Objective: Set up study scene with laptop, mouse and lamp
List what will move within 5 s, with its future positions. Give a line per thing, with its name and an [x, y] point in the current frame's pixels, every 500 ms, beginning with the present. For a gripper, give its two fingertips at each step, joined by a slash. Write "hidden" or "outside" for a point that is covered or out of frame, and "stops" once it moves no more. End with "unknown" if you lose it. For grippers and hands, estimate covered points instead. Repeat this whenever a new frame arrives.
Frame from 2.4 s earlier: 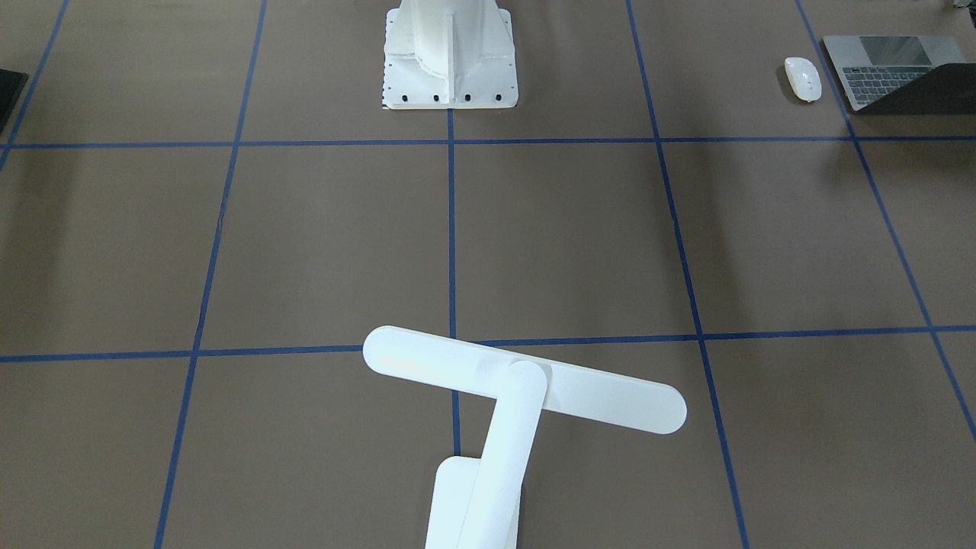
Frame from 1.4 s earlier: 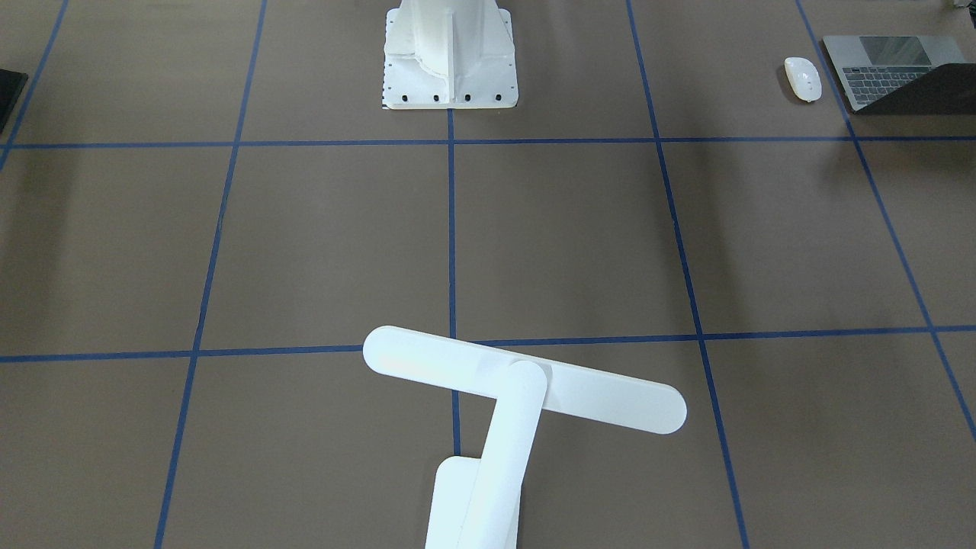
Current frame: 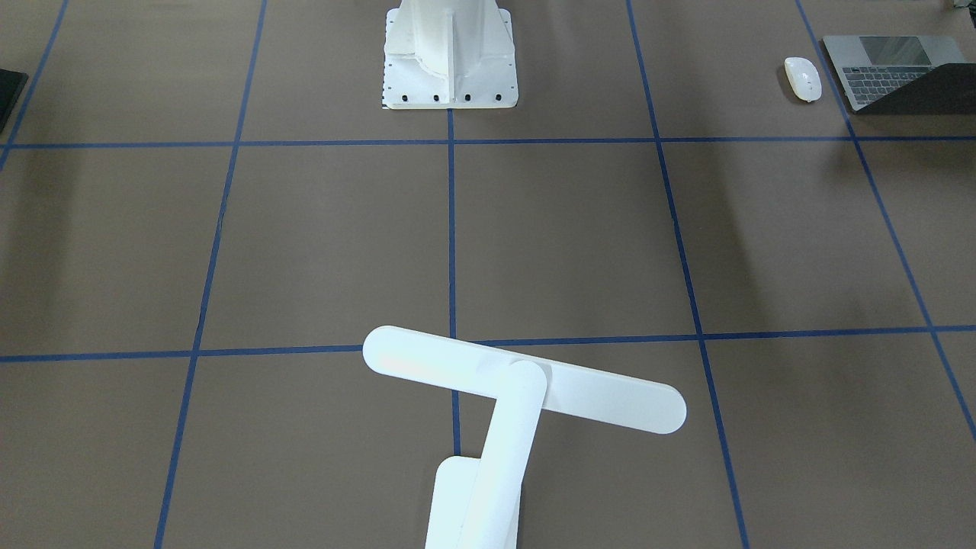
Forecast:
grey laptop: [912, 76] [912, 76] [912, 76] [912, 76] [912, 76] [912, 76] [912, 76] [921, 85] [930, 94] [921, 109] [871, 136]

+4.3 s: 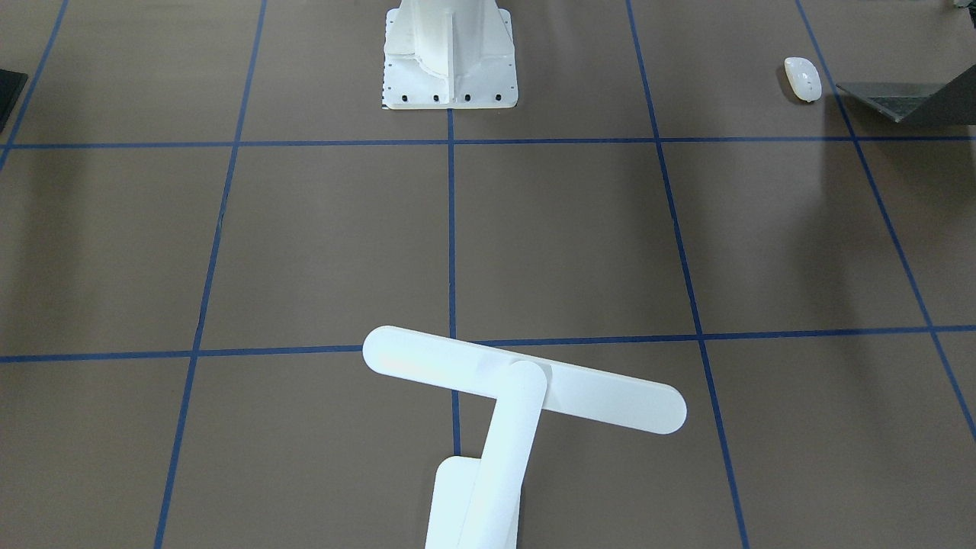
grey laptop: [936, 101] [886, 128] [836, 156] [786, 183] [701, 214] [639, 227] [591, 231] [583, 251] [574, 271] [566, 292] [570, 299]
robot's left gripper: outside outside outside [839, 160]/[839, 164] [732, 188]/[733, 192] [656, 215]/[656, 219] [607, 230]/[607, 234] [594, 276]/[594, 280] [600, 307]/[600, 310] [607, 331]/[607, 334] [613, 347]/[613, 350]

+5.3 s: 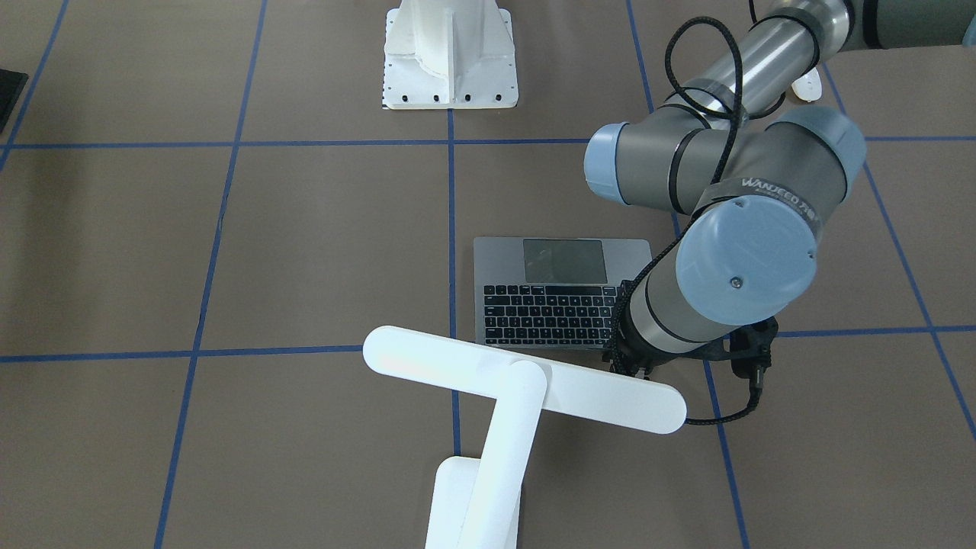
robot's left gripper: [611, 353]/[611, 356] [620, 332]/[617, 389] [659, 328]/[659, 400] [723, 278]/[713, 339] [775, 250]/[747, 295] [815, 217]/[770, 245] [828, 200]/[775, 218] [824, 195]/[771, 211] stops

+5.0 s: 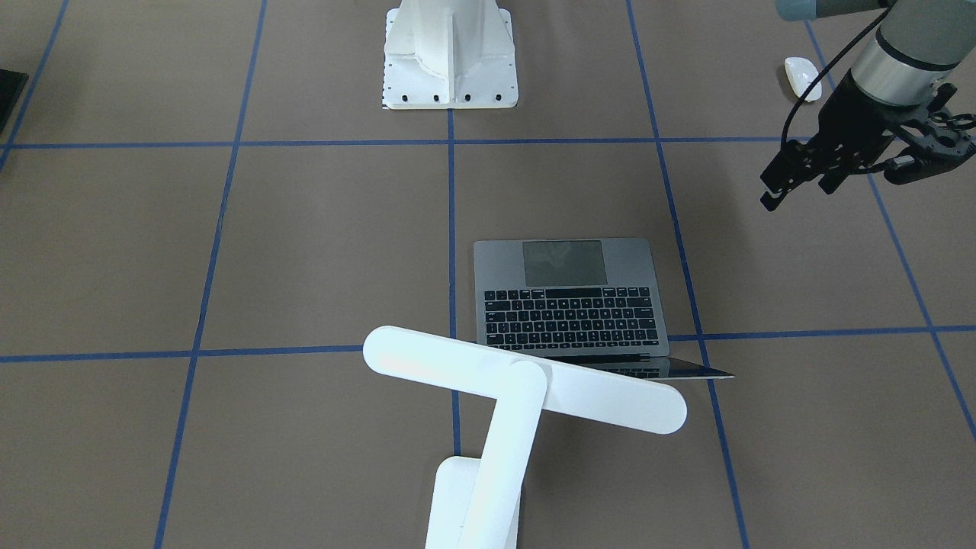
black mouse pad: [6, 96] [9, 93] [10, 98] [22, 114] [41, 136] [80, 170] [133, 165] [177, 172] [217, 183] [257, 195] [292, 225]
robot's left gripper: [822, 191]/[768, 207] [822, 189]/[767, 203] [821, 188]/[766, 203] [820, 189]/[766, 204] [818, 189]/[764, 204] [816, 193]/[763, 208] [818, 201]/[765, 217] [820, 206]/[767, 224] stops
robot's right gripper: outside outside outside [6, 130]/[6, 130] [30, 140]/[30, 140] [69, 168]/[69, 168] [119, 165]/[119, 165] [200, 143]/[200, 143] [252, 160]/[251, 160] [245, 194]/[245, 194] [283, 250]/[283, 249]

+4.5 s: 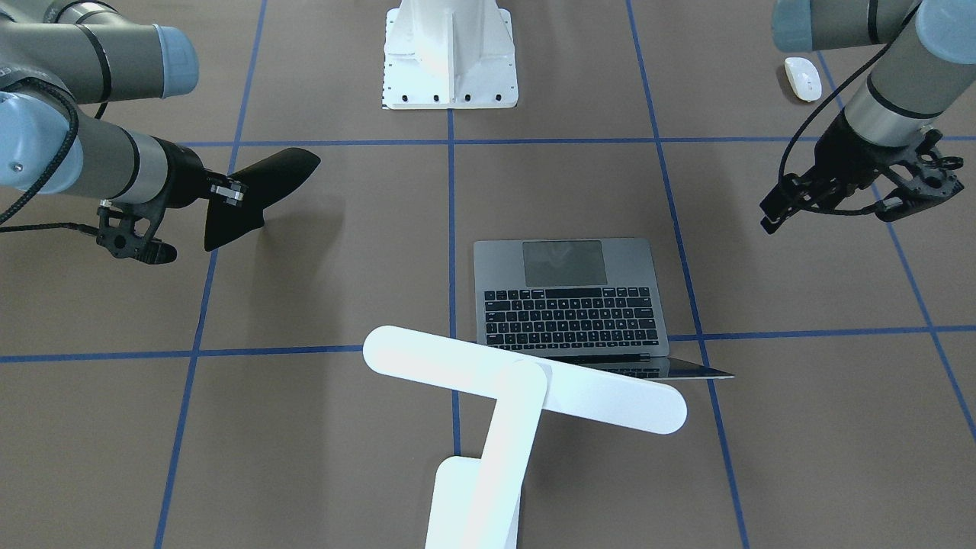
black mouse pad: [256, 194] [291, 224] [324, 252] [346, 257] [366, 262] [373, 267] [380, 273] [385, 276] stops
robot's left gripper: [821, 210]/[768, 228] [820, 211]/[768, 229] [822, 217]/[770, 236] [821, 230]/[770, 249] [822, 233]/[771, 252] [822, 234]/[771, 253] [822, 234]/[771, 253] [823, 234]/[772, 253] [830, 231]/[778, 248] [859, 198]/[809, 210] [878, 146]/[837, 154]
robot's right gripper: [245, 193]/[244, 193] [281, 248]/[281, 248] [337, 278]/[336, 278] [368, 282]/[368, 282] [383, 291]/[383, 291] [393, 297]/[393, 297] [401, 307]/[395, 306] [427, 331]/[382, 334] [411, 348]/[355, 354] [299, 352]/[246, 353] [205, 322]/[149, 321]

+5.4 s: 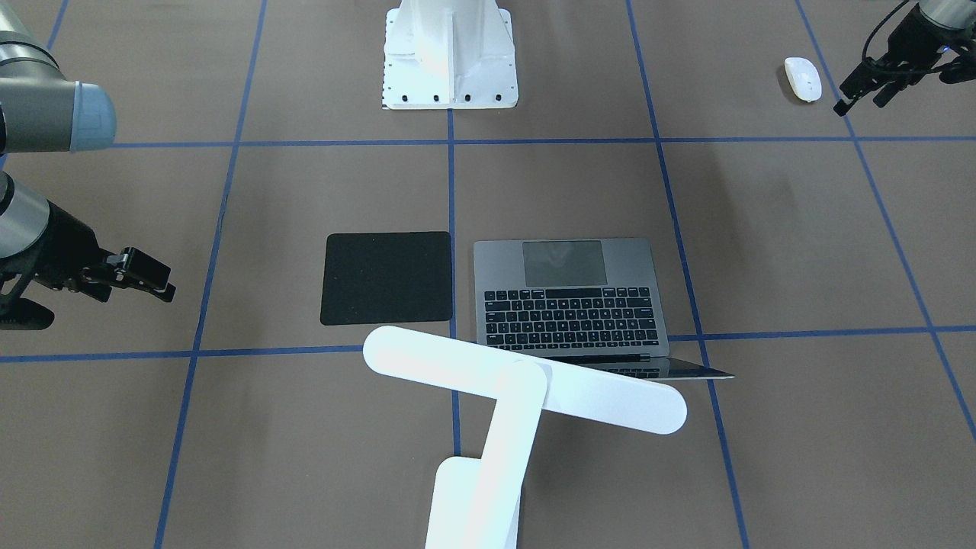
robot's left gripper: [877, 105]/[839, 113] [883, 65]/[844, 75] [859, 53]/[817, 61] [840, 64]/[797, 69] [838, 66]/[795, 70] [837, 71]/[795, 73] [829, 73]/[788, 73] [825, 71]/[784, 70] [824, 72]/[783, 71] [824, 74]/[783, 73] [814, 75]/[787, 75]

